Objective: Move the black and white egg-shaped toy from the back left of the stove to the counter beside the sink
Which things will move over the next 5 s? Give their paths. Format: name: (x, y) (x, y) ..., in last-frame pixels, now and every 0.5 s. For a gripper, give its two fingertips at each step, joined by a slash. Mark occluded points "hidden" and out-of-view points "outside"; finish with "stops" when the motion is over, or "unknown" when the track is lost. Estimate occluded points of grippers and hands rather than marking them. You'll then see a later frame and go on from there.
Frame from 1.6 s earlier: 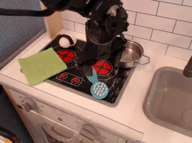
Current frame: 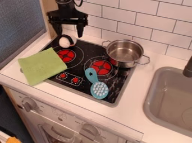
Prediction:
black and white egg-shaped toy: (68, 41) (67, 41) (63, 43) (63, 41) (65, 36) (67, 32) (79, 34) (105, 49) (125, 77) (132, 83) (132, 83)
black robot gripper: (59, 35)/(80, 37) (59, 34)/(77, 37) (54, 45)/(72, 46) (54, 46)/(70, 47) (56, 41)/(72, 43) (59, 37)/(74, 38) (70, 39)/(87, 41) (95, 54)/(114, 57) (116, 81)/(133, 86) (121, 84)/(139, 90) (120, 77)/(141, 84)

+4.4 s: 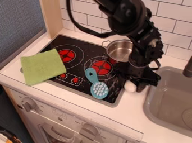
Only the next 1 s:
black robot gripper: (121, 85)/(139, 92) (120, 78)/(141, 85) (118, 71)/(143, 79)

